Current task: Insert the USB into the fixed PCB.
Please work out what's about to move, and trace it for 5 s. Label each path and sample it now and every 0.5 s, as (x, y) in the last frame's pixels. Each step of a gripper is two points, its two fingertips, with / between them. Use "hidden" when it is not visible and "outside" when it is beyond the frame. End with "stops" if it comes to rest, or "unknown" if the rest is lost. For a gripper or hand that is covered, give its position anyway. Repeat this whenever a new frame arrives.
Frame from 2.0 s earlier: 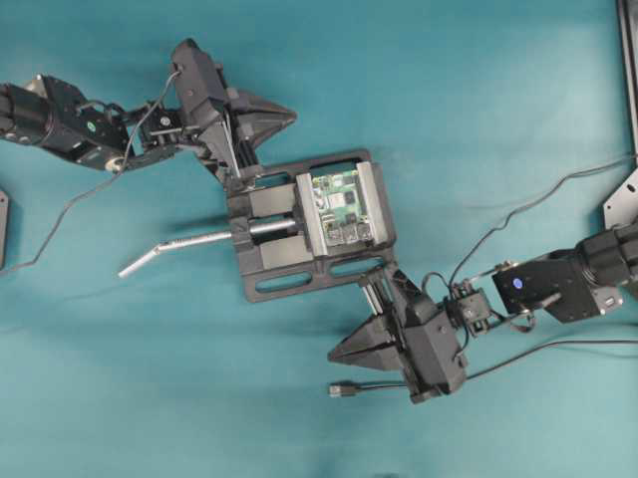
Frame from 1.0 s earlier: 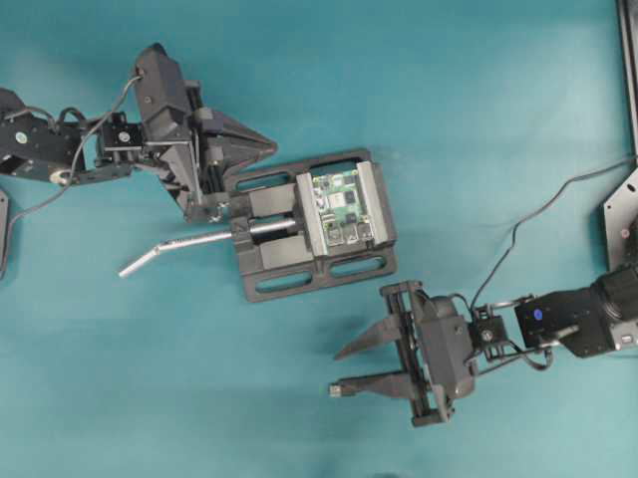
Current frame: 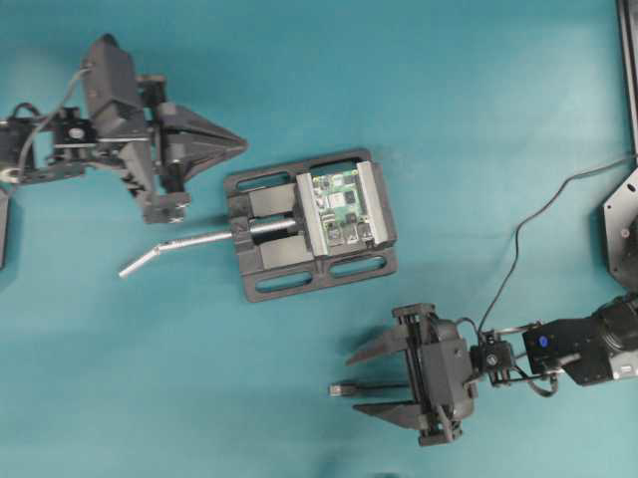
USB plug with black cable: (343, 390) (343, 390) (343, 390) (343, 390) (343, 390) (343, 390) (343, 385) (343, 356) (344, 321) (345, 286) (359, 285)
robot's left gripper: (244, 148)/(246, 155) (189, 159)/(190, 167) (121, 157)/(122, 165) (65, 168)/(65, 176) (67, 175)/(67, 182) (67, 181)/(67, 189) stops
robot's right gripper: (355, 414)/(348, 360) (356, 408)/(350, 363) (354, 401)/(350, 369) (354, 399)/(351, 376) (355, 396)/(352, 374) (355, 394)/(353, 376) (353, 390)/(352, 371) (350, 379)/(350, 361) (328, 344)/(332, 326) (348, 297)/(360, 283) (358, 298)/(372, 287)

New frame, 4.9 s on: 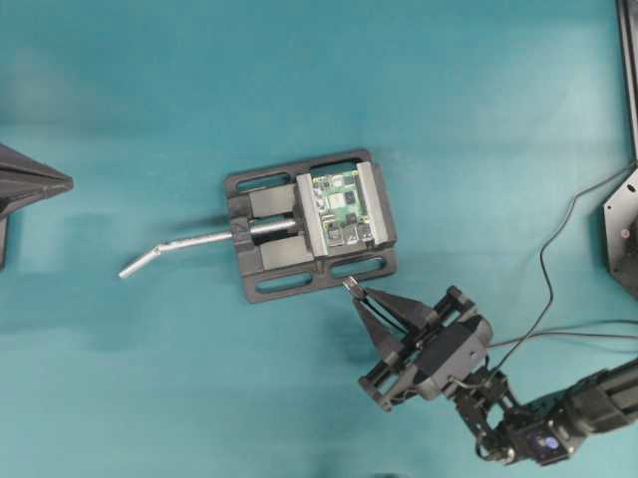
USB plug with black cable: (355, 289) (377, 269) (375, 271) (377, 271) (376, 269) (375, 265) (373, 260) (372, 256) (371, 253) stops
robot's right gripper: (356, 300)/(370, 288) (377, 281)/(393, 274) (371, 285)/(388, 279) (375, 284)/(392, 279) (374, 281)/(391, 277) (371, 278)/(388, 274) (370, 272)/(387, 268) (369, 267)/(386, 263) (367, 262)/(385, 259) stops

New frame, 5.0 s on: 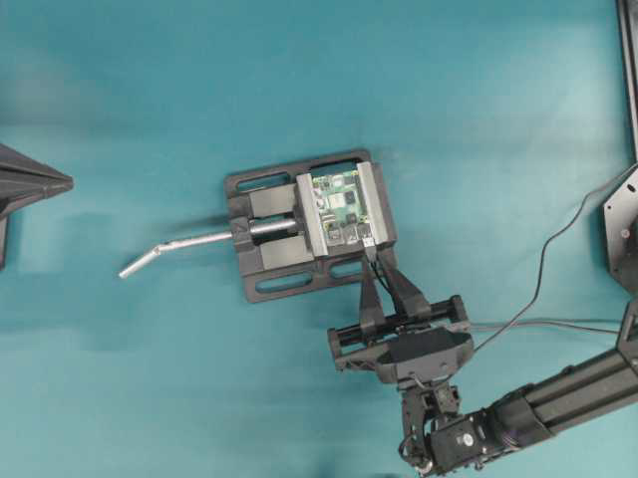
robot's right gripper: (365, 258)/(382, 255) (365, 258)/(383, 254) (364, 256)/(382, 252) (365, 249)/(383, 246) (364, 248)/(382, 244) (362, 245)/(379, 241) (361, 244)/(379, 240) (361, 244)/(379, 241) (360, 246)/(378, 242) (360, 244)/(384, 239) (358, 250)/(388, 244)

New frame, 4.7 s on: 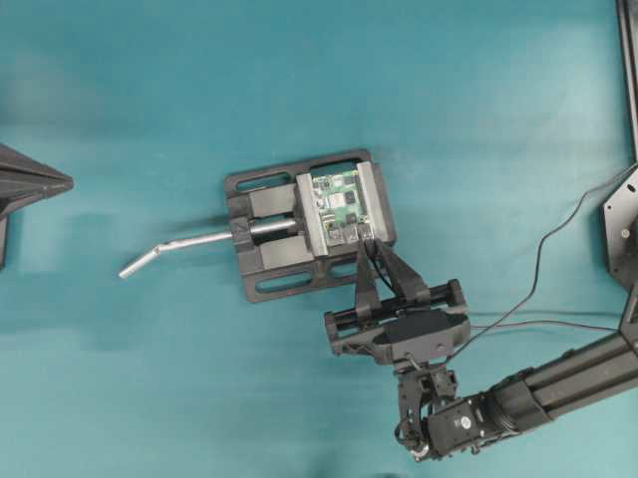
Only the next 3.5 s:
robot's right gripper: (360, 245)/(384, 240) (357, 252)/(389, 246) (355, 265)/(400, 253) (363, 278)/(403, 256) (393, 263)/(430, 236) (418, 248)/(448, 214) (422, 227)/(445, 191) (446, 221)/(460, 182)

